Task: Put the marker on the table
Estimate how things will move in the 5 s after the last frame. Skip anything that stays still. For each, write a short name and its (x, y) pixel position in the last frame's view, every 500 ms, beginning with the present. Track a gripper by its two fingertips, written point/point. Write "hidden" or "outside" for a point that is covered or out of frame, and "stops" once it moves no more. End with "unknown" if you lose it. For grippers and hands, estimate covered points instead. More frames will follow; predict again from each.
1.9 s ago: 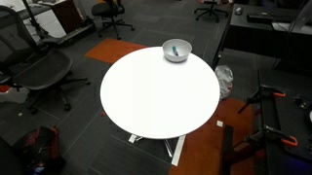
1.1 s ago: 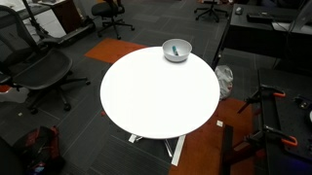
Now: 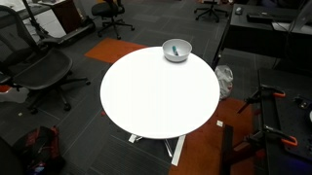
gripper: outside (230, 8)/(211, 13) (216, 21)/(197, 24) (206, 23)/(188, 25) (197, 27)/(180, 28) (193, 33)/(177, 35) (193, 34)/(177, 35) (192, 38)/(176, 40) (189, 42)/(174, 45) (187, 45)/(173, 48) (184, 47)/(171, 50)

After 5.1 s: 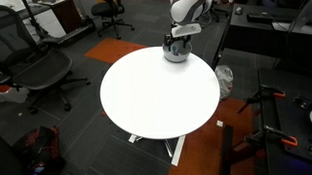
teal marker: (176, 52) (176, 52) (176, 52) (176, 51) (175, 46) (171, 43) (163, 44) (155, 48) (153, 52) (152, 58) (153, 63)
gripper: (184, 47)/(170, 50) (181, 50)/(171, 53) (177, 52)/(174, 53) (176, 50)/(174, 51) (176, 44)/(173, 45) (171, 40)/(167, 41) (161, 41)/(157, 42) (154, 46)/(151, 47) (152, 50)/(149, 51) (152, 56)/(149, 57) (155, 55)/(147, 58)

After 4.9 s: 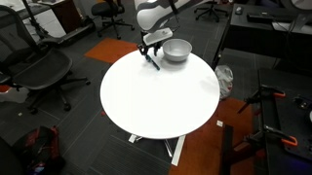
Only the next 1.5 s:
gripper: (155, 56)/(147, 59) (154, 48)/(141, 53) (156, 39)/(143, 45) (164, 36)/(150, 42)

